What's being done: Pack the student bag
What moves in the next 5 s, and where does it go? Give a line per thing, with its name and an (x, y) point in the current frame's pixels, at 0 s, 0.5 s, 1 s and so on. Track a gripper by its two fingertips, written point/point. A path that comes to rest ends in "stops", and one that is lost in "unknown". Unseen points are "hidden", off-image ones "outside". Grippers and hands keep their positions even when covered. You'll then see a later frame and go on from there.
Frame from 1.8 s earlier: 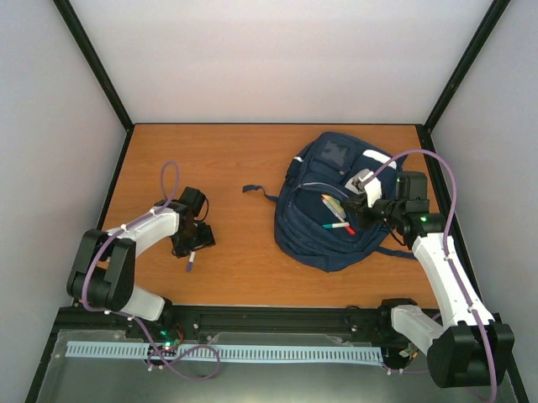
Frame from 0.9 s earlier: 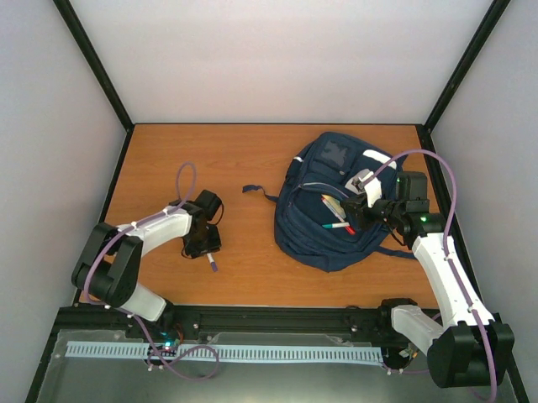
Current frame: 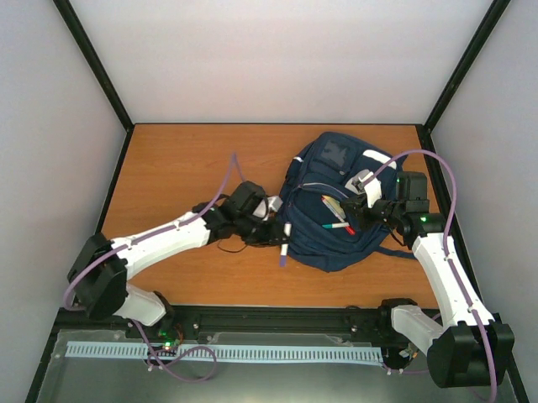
purple-capped white marker: (285, 244) (310, 232) (334, 220) (340, 216) (338, 216) (336, 220) (337, 221) (337, 222) (337, 222) hidden hidden
green-capped white marker: (335, 225) (336, 224) (337, 224) (335, 223) (333, 222) (329, 226) (328, 228) (328, 228) (328, 228) (326, 232) hidden
left gripper: (286, 242)/(288, 235) (308, 230)/(311, 224) (331, 219)/(334, 213) (333, 212)/(337, 207) (332, 209)/(335, 204) (328, 215)/(332, 208) (316, 217)/(319, 207) (284, 214)/(286, 203) (284, 221)/(284, 214) (285, 227)/(286, 221) (301, 222)/(302, 217)
right gripper: (341, 205)/(343, 201) (341, 204)/(343, 201) (341, 204)/(343, 201) (341, 204)/(342, 201) (340, 204)/(342, 201) (340, 205)/(342, 202) (340, 206)/(341, 202) (339, 206)/(341, 203) (338, 212)/(339, 208) (332, 235)/(334, 231) (342, 232)/(344, 228)

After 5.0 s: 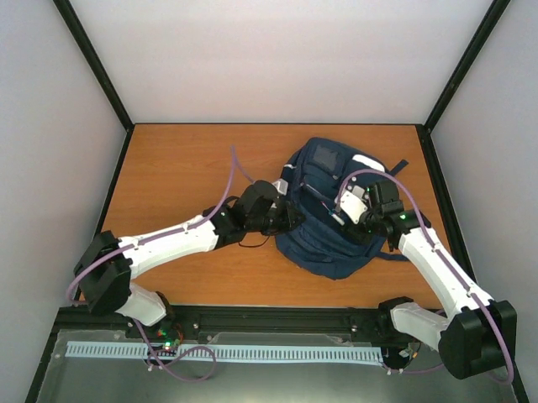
navy blue backpack: (334, 207) (330, 217) (333, 220) (338, 220) (339, 221) (339, 221) (339, 221) (339, 221) (338, 221) (331, 219) (328, 219)
red-capped white marker: (335, 217) (340, 227) hidden hidden hidden hidden hidden hidden hidden hidden hidden
left gripper: (303, 222)/(303, 217) (300, 237)/(301, 232) (312, 250)/(313, 245) (319, 256)/(320, 250) (305, 241)/(307, 236) (295, 233)/(296, 228) (297, 236)/(299, 232) (296, 238)/(299, 234) (295, 244)/(298, 239) (304, 262)/(307, 258) (314, 269)/(318, 265)
right gripper: (343, 232)/(345, 228) (348, 223)/(350, 218) (344, 249)/(346, 245) (348, 271)/(350, 266) (347, 267)/(349, 263) (344, 260)/(344, 256) (344, 251)/(343, 247) (343, 248)/(342, 244) (341, 246)/(340, 242) (341, 243)/(340, 239) (347, 232)/(345, 227)

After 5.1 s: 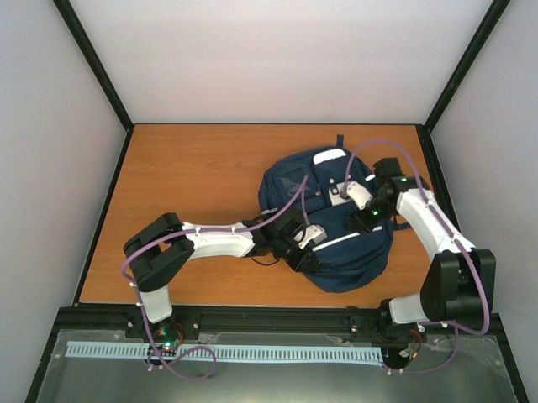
navy blue backpack: (328, 218) (328, 218) (324, 218) (305, 218) (298, 217) (298, 217) (299, 215) stops
left gripper: (318, 270)/(321, 266) (321, 267)/(325, 262) (326, 267)/(329, 263) (326, 274)/(328, 268) (314, 267)/(316, 261) (311, 258)/(312, 253) (317, 253)/(318, 248) (320, 246)/(321, 241) (320, 244)/(321, 239) (317, 244)/(318, 239) (313, 246)/(314, 241)
right gripper: (349, 228)/(347, 222) (370, 227)/(367, 222) (362, 229)/(359, 224) (340, 223)/(338, 218) (340, 227)/(339, 222) (344, 248)/(344, 243) (341, 256)/(340, 252) (339, 257)/(338, 253) (339, 255)/(338, 251) (343, 249)/(342, 245) (350, 242)/(350, 237)

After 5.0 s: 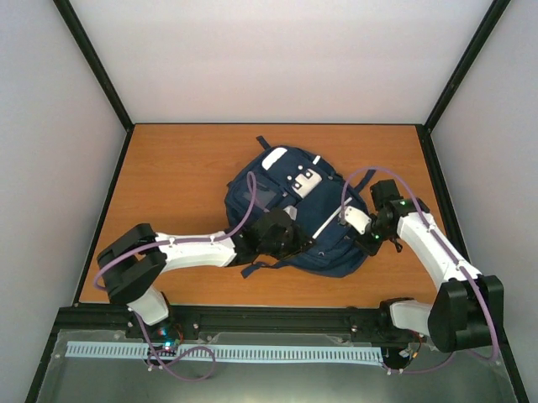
navy blue backpack: (297, 212) (290, 219) (275, 215) stops
left gripper: (313, 246)/(314, 241) (280, 248)/(280, 243) (239, 233)/(239, 227) (239, 235)/(239, 229) (253, 244)/(253, 238) (251, 245)/(251, 240) (250, 245)/(250, 240) (254, 240)/(253, 233) (241, 202)/(239, 183) (226, 205)/(225, 185) (218, 207)/(219, 187)
right gripper: (351, 241)/(351, 236) (346, 243)/(347, 238) (310, 247)/(311, 242) (303, 249)/(304, 244) (306, 248)/(307, 243) (313, 246)/(314, 241) (319, 237)/(320, 233) (332, 231)/(332, 225) (346, 227)/(334, 212) (343, 220)/(334, 200) (347, 218)/(343, 195)

